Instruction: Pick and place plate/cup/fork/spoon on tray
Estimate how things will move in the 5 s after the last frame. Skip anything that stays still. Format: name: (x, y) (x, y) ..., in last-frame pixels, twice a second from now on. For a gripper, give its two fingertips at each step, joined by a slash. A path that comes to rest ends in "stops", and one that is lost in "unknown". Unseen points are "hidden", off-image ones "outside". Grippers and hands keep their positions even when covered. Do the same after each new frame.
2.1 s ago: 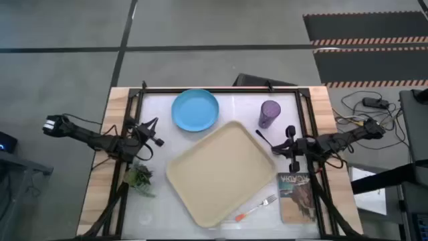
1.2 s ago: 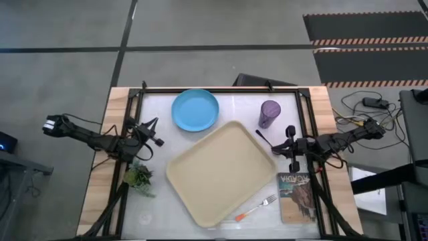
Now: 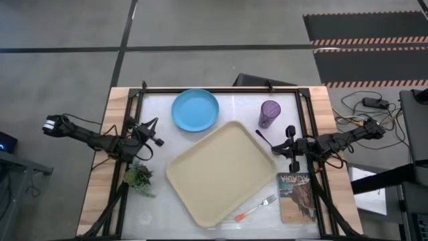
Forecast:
robot's left gripper: (157, 119)/(157, 119) (157, 119)/(157, 119) (165, 123)/(165, 123) (160, 116)/(160, 116) (151, 109)/(151, 109) (158, 111)/(158, 111) stops
robot's right gripper: (271, 150)/(271, 150) (271, 150)/(271, 150) (276, 144)/(276, 144) (279, 141)/(279, 141) (281, 132)/(281, 132) (275, 125)/(275, 125) (281, 114)/(281, 114) (269, 113)/(269, 113) (262, 108)/(262, 108) (263, 107)/(265, 106) (259, 112)/(265, 108)

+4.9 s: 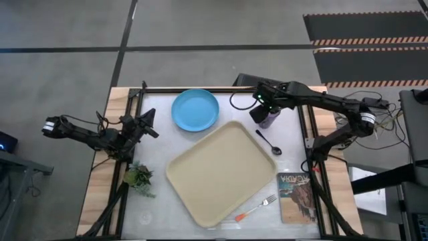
purple plastic cup: (269, 114) hidden hidden hidden hidden hidden hidden hidden (227, 130) (228, 129) hidden
robot's right gripper: (260, 111)/(266, 107) (259, 113)/(262, 111) (263, 109)/(263, 109) (248, 112)/(248, 112) (226, 130)/(226, 130) (223, 135)/(223, 135) (222, 135)/(222, 135) (221, 136)/(222, 135) (221, 135)/(223, 130) (217, 135)/(219, 130) (219, 138)/(219, 138)

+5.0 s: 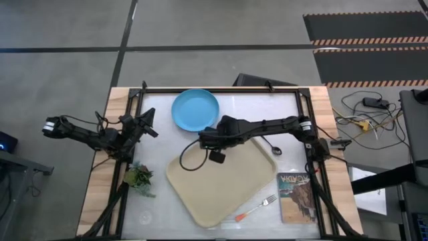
robot's left gripper: (155, 110)/(155, 110) (155, 110)/(155, 110) (162, 115)/(162, 115) (165, 117)/(165, 117) (175, 118)/(175, 118) (184, 113)/(184, 113) (186, 102)/(186, 102) (178, 103)/(179, 103) (171, 104)/(177, 106) (170, 105)/(176, 107) (173, 107)/(173, 107)
robot's right gripper: (219, 138)/(219, 138) (222, 135)/(222, 135) (228, 148)/(228, 148) (247, 146)/(247, 146) (266, 143)/(266, 143) (273, 143)/(273, 143) (277, 143)/(277, 143) stops

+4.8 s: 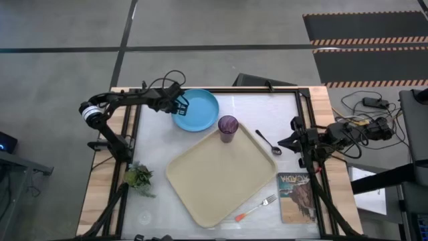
blue plate: (195, 110) (194, 108) (183, 84) (182, 109) (190, 133) (201, 157) (209, 176) stops
robot's left gripper: (172, 107)/(173, 108) (171, 101)/(171, 101) (156, 80)/(156, 80) (160, 91)/(160, 91) (190, 138)/(190, 138) (192, 155)/(192, 155) (192, 156)/(192, 156) (191, 156)/(192, 156) (201, 157)/(203, 159) (212, 172)/(214, 175) (195, 170)/(197, 172)
robot's right gripper: (276, 145)/(276, 145) (276, 145)/(276, 145) (276, 145)/(276, 145) (276, 145)/(276, 145) (275, 145)/(275, 145) (275, 146)/(275, 146) (275, 146)/(275, 146) (275, 146)/(275, 146) (279, 141)/(279, 141) (284, 137)/(284, 137) (284, 136)/(284, 136)

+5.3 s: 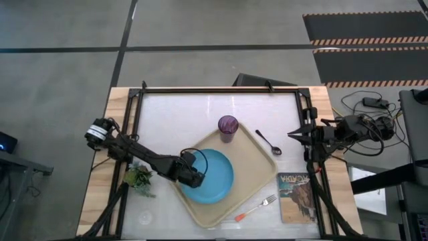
black spoon: (270, 143) (270, 143) (270, 143) (270, 143) (270, 143) (270, 143) (270, 143) (270, 142) (272, 139) (273, 144) (272, 156)
robot's left gripper: (192, 170)/(194, 171) (195, 169)/(197, 170) (212, 160)/(213, 164) (213, 159)/(214, 163) (211, 157)/(212, 161) stops
robot's right gripper: (284, 136)/(284, 136) (284, 136)/(284, 136) (276, 133)/(276, 133) (275, 142)/(275, 142) (272, 140)/(272, 140) (264, 138)/(266, 136) (262, 142)/(266, 137) (265, 143)/(266, 140) (267, 137)/(267, 137) (268, 140)/(268, 140) (265, 159)/(265, 159)

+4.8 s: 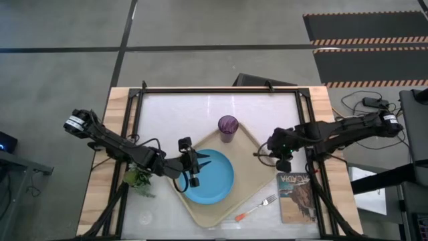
black spoon: (272, 156) hidden hidden hidden hidden hidden (251, 160) (250, 161) (249, 161) (248, 162) (247, 165)
robot's left gripper: (209, 156)/(210, 160) (207, 152)/(208, 156) (196, 148)/(197, 152) stops
robot's right gripper: (269, 156)/(269, 156) (251, 169)/(251, 169) (253, 163)/(253, 163) (250, 159)/(250, 159) (249, 158)/(245, 157) (249, 155)/(249, 155) (251, 151)/(251, 151) (248, 148)/(248, 148) (241, 151)/(241, 151) (240, 151)/(240, 151) (237, 154)/(237, 154)

